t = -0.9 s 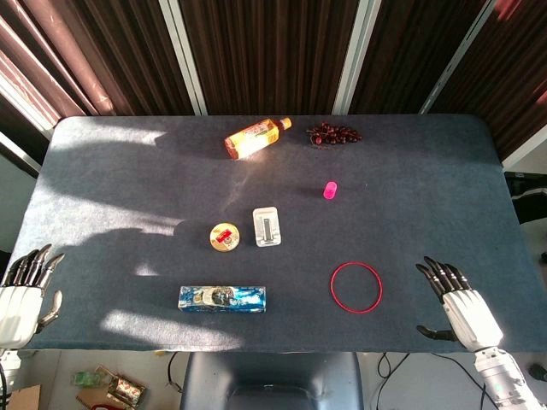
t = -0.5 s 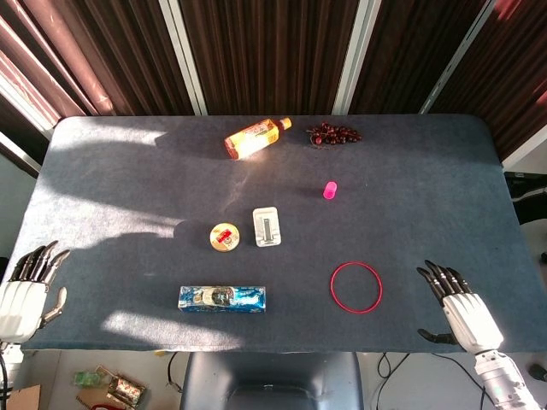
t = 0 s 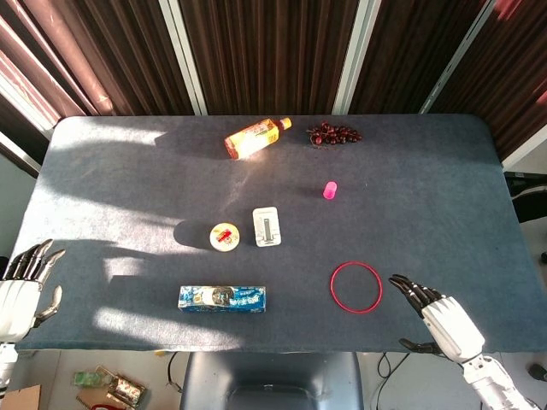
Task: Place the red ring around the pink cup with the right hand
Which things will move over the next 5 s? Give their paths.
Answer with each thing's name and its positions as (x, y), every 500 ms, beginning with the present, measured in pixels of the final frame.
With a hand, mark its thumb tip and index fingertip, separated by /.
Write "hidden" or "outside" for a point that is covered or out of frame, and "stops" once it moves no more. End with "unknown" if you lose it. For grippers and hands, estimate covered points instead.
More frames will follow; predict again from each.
red ring: (356, 287) (356, 287) (356, 287) (356, 287) (356, 287) (356, 287) (365, 289) (375, 287) (375, 253) (366, 209) (348, 194)
right hand: (400, 340)/(389, 279) (380, 323)/(376, 308) (372, 315)/(367, 303) (367, 313)/(363, 303) (365, 313)/(361, 304) (364, 313)/(361, 305) (364, 312)/(363, 307) (365, 309)/(366, 305) (359, 275)/(361, 270) (348, 230)/(350, 226) (329, 213)/(331, 209)

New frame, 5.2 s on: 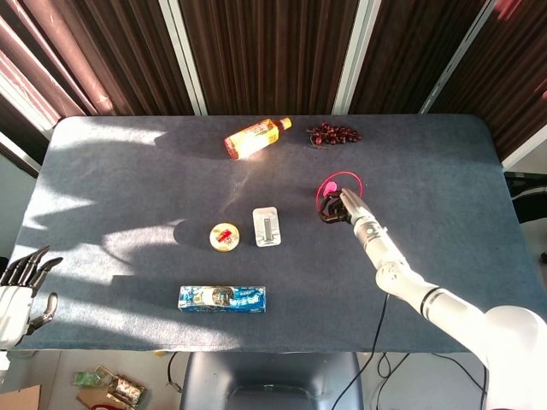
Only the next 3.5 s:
red ring: (339, 194) (338, 187) (337, 184) (333, 191) (333, 197) (330, 202) stops
right hand: (320, 213)/(322, 208) (320, 206)/(321, 202) (322, 205)/(324, 202) (320, 213)/(322, 209) (324, 220)/(325, 215) (324, 225)/(322, 210) (352, 242)/(347, 217) (397, 268)/(394, 237)

